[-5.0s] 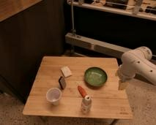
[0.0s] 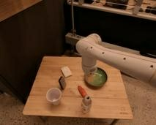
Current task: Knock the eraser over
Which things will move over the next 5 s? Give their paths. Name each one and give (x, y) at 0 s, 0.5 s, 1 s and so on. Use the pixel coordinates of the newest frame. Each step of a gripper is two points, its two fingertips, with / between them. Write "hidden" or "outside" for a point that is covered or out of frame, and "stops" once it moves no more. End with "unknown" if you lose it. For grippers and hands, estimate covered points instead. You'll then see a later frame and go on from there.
robot's right gripper: (90, 84)/(86, 78) (88, 84)/(84, 79) (86, 86)/(81, 79) (84, 87)/(76, 79) (80, 86)/(72, 78) (76, 83)/(68, 76) (71, 84)/(63, 77) (66, 83)/(59, 76) (66, 83)/(56, 74) stops

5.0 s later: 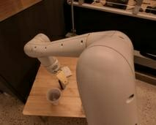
robot's right gripper: (66, 83)/(57, 75) (67, 83)/(57, 75) (67, 83)/(58, 75) (68, 83)/(59, 74) (69, 82)/(59, 73) (69, 82)/(60, 73) (69, 81)/(60, 73) (69, 81)/(61, 72) (70, 80)/(62, 72) (70, 78)/(65, 73) (71, 79)/(66, 73)

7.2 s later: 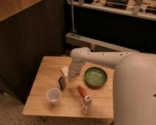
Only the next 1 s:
robot's right gripper: (69, 81)/(68, 80) (69, 84)/(68, 83) (67, 86)/(65, 81)

